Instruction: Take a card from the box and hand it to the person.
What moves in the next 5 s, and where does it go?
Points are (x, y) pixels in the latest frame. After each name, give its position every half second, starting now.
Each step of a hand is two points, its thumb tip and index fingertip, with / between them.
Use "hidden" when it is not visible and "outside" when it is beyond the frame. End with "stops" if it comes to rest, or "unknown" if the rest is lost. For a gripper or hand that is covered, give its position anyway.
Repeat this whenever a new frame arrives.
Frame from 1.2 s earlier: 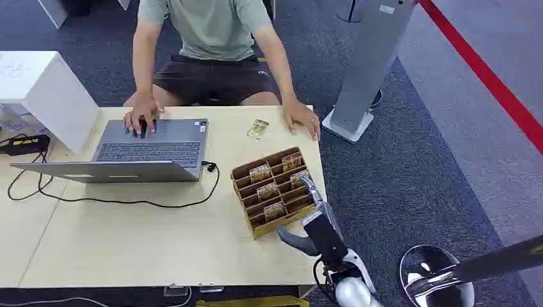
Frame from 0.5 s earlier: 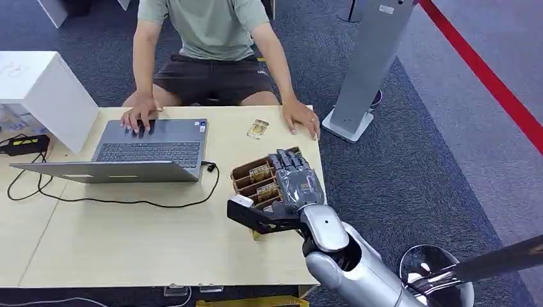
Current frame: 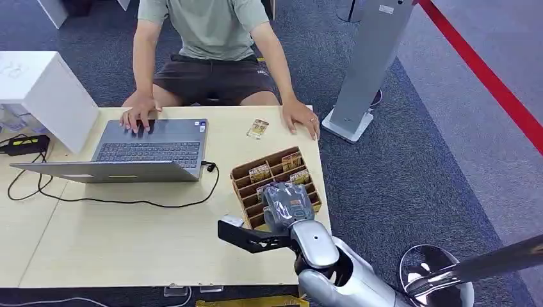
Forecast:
five-fingered robot hand: (266, 213)/(263, 191) (266, 218)/(260, 195) (269, 220)/(264, 202) (271, 219)/(267, 205) (272, 216)/(269, 207) (271, 212)/(268, 202) (261, 179)/(257, 169) (240, 112)/(235, 101) (249, 122)/(243, 101) (260, 123)/(254, 92) (273, 134)/(271, 92)
human hand on the right: (294, 132)/(315, 139) (294, 132)/(315, 139) (294, 132)/(315, 139) (294, 133)/(315, 139) (294, 133)/(315, 139) (294, 133)/(315, 138) (272, 124)/(292, 129) (220, 103)/(236, 109) (237, 120)/(249, 120) (250, 119)/(259, 123) (259, 122)/(272, 128)

